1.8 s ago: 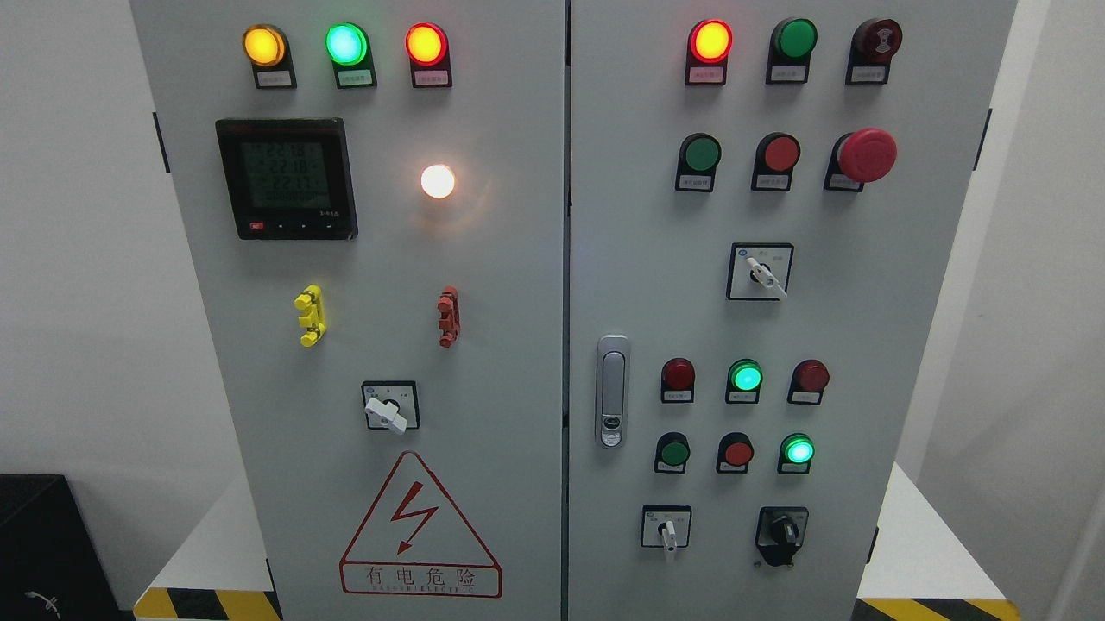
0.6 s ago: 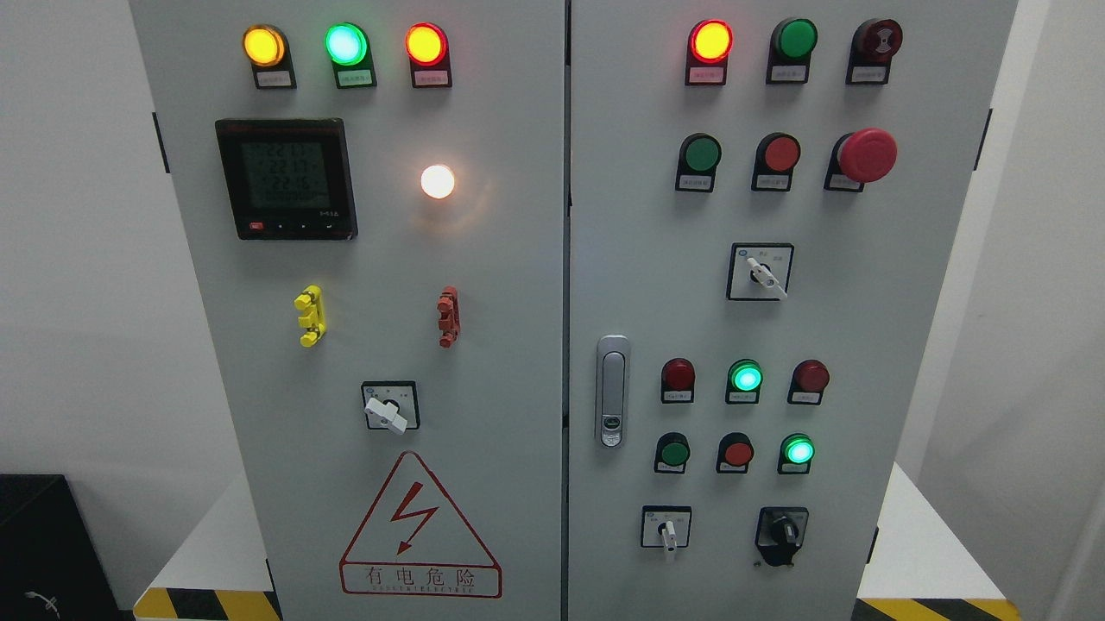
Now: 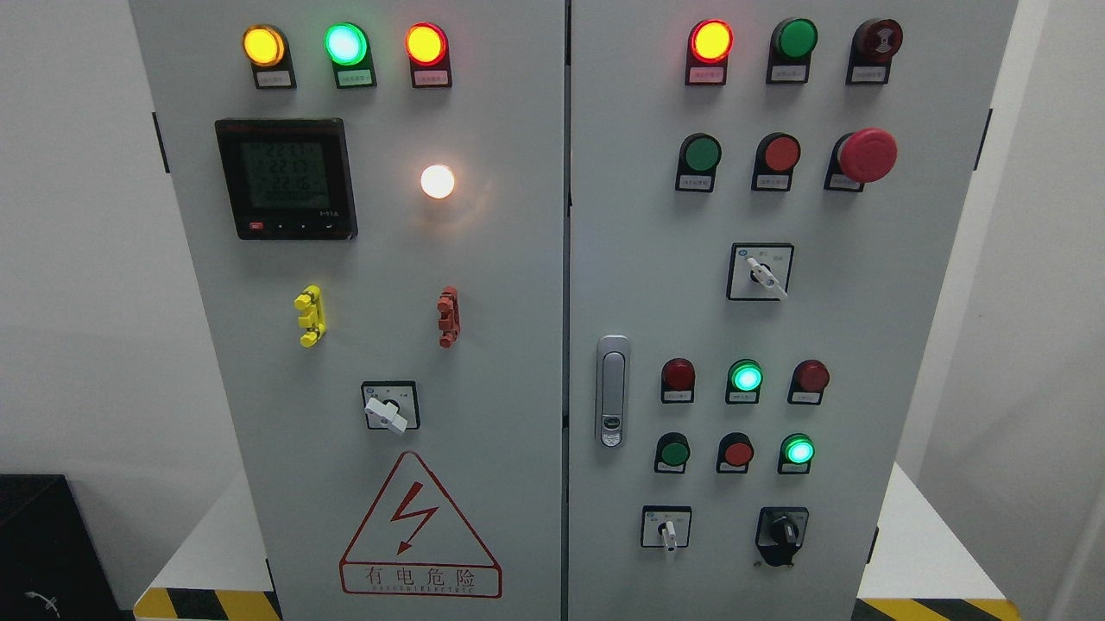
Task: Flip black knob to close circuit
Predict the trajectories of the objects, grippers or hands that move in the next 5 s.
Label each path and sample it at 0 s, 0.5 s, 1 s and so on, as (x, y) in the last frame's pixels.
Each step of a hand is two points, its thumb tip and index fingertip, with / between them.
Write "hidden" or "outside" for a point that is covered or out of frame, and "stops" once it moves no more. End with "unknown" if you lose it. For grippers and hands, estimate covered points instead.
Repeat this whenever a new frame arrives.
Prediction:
right robot hand: outside outside outside outside outside outside outside outside (773, 599)/(832, 619) (769, 575)/(834, 610) (771, 565)/(837, 602)

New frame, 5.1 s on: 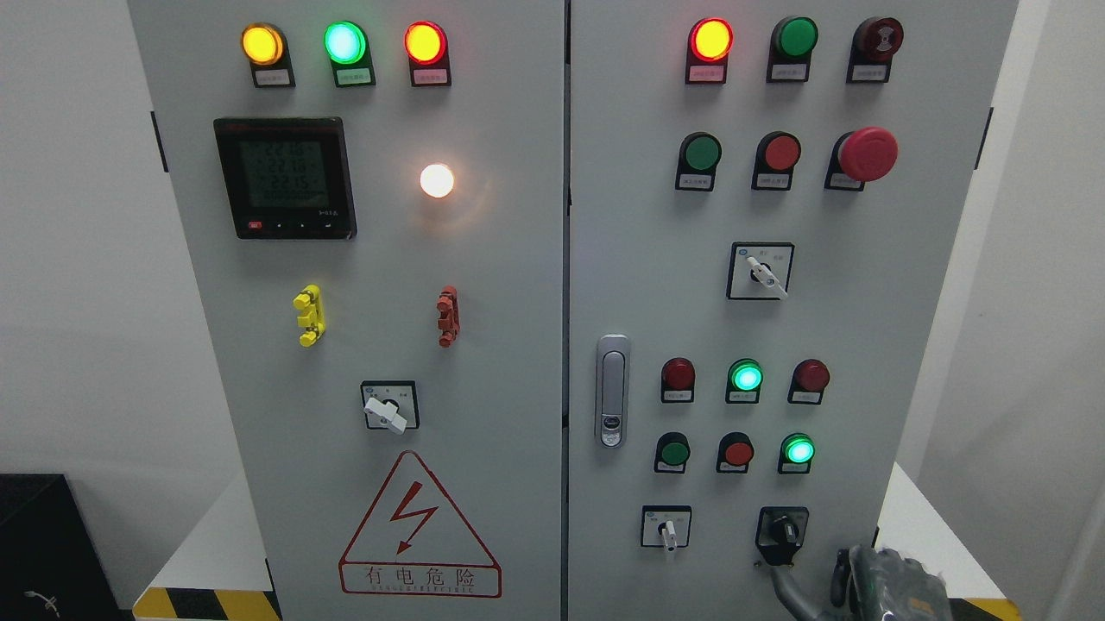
right robot hand: (772, 564)/(837, 600) (769, 558)/(833, 591) (767, 552)/(830, 582) (767, 550)/(829, 580) (767, 550)/(830, 580) (768, 552)/(834, 578) (771, 552)/(839, 578) (774, 552)/(843, 578) (778, 552)/(847, 578) stops

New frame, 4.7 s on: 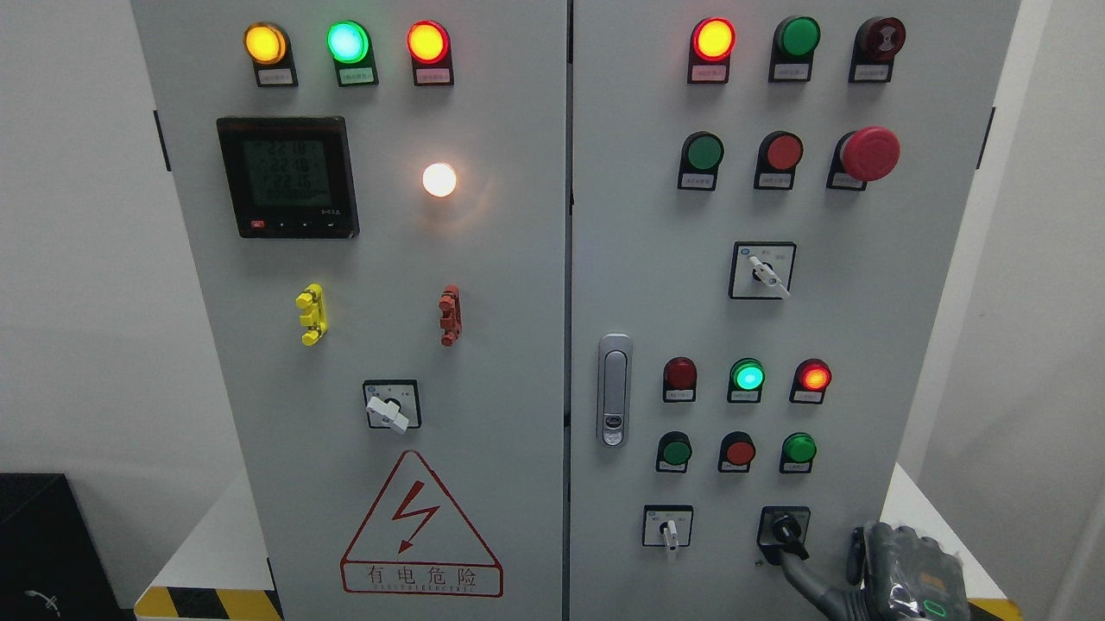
right robot hand: (787, 555)/(853, 580) (790, 556)/(855, 579) (792, 557)/(856, 578) (784, 555)/(849, 578) (775, 553)/(841, 578) (768, 550)/(832, 580) (763, 560)/(825, 591) (755, 579)/(812, 602) (774, 581)/(815, 605) (793, 583)/(819, 608) (813, 585)/(823, 611)

